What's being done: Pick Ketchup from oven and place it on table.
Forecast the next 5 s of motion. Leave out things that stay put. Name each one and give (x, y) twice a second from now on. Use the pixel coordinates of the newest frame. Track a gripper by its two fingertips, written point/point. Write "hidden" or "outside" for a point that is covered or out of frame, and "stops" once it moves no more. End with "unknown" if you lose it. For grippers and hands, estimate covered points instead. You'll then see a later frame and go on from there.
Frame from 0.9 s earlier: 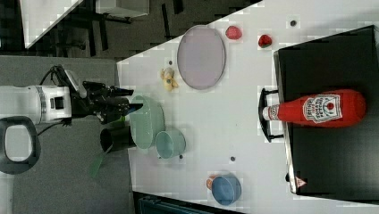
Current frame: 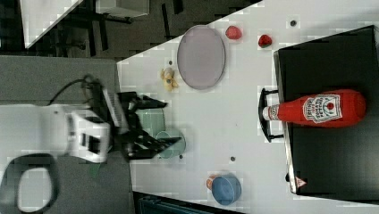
red ketchup bottle: (321, 109) (321, 109) (321, 109) (323, 108) (304, 102) (241, 85) (184, 72) (194, 87) (204, 102) (214, 117) (227, 118)
robot gripper: (167, 104)/(181, 139) (231, 99)/(240, 140) (294, 94)/(299, 142) (320, 91)/(317, 134) (308, 85)/(302, 121) (242, 69)/(247, 103) (183, 56)/(197, 87) (193, 73)/(205, 99) (203, 91)/(213, 111) (213, 107)/(220, 122) (209, 101)/(221, 119)

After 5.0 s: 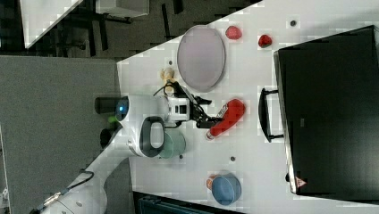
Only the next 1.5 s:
robot gripper: (211, 102)/(223, 119) (181, 94)/(194, 114) (150, 86)/(164, 109) (123, 80)/(139, 105)

